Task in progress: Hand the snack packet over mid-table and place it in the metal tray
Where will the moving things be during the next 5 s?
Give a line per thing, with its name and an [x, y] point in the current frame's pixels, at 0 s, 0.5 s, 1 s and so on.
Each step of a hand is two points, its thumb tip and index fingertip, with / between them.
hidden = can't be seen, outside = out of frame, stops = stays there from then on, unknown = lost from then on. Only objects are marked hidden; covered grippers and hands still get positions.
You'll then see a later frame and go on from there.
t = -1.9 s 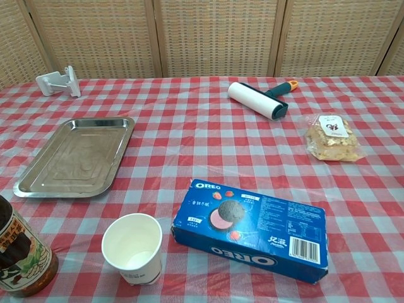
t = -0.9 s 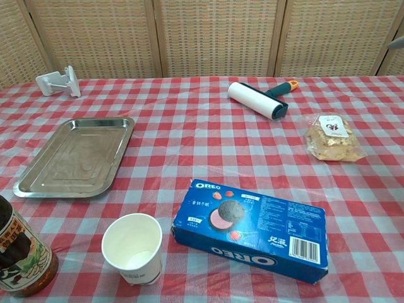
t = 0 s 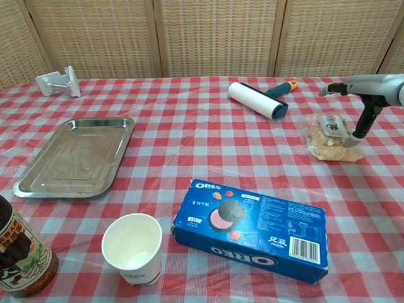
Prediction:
clear snack packet: [331, 138] [331, 138] [330, 138] [332, 141] [317, 118] [270, 91] [221, 96] [209, 135] stops
right robot hand: [345, 145]/[320, 95] [340, 151]/[316, 103] [341, 163]/[318, 112] [334, 158]/[320, 118] [316, 132]/[305, 91] [269, 105]/[257, 63] [226, 94]/[211, 51] [243, 90]/[220, 37] [316, 82]/[293, 16] [387, 88]/[366, 9] outside

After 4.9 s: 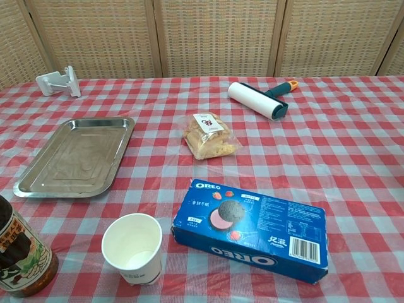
clear snack packet: [210, 135] [210, 135] [210, 135] [210, 135] [210, 135] [208, 133] [195, 122] [145, 85] [90, 114] [81, 136] [77, 146]
left robot hand: outside outside [76, 78]/[100, 15] [153, 104]/[182, 56] [183, 137]/[216, 97] [191, 145]/[222, 113] [179, 130]/[206, 107] [126, 95]/[157, 66] [65, 125]/[101, 98] [59, 147]/[97, 112] [57, 147]/[93, 95]

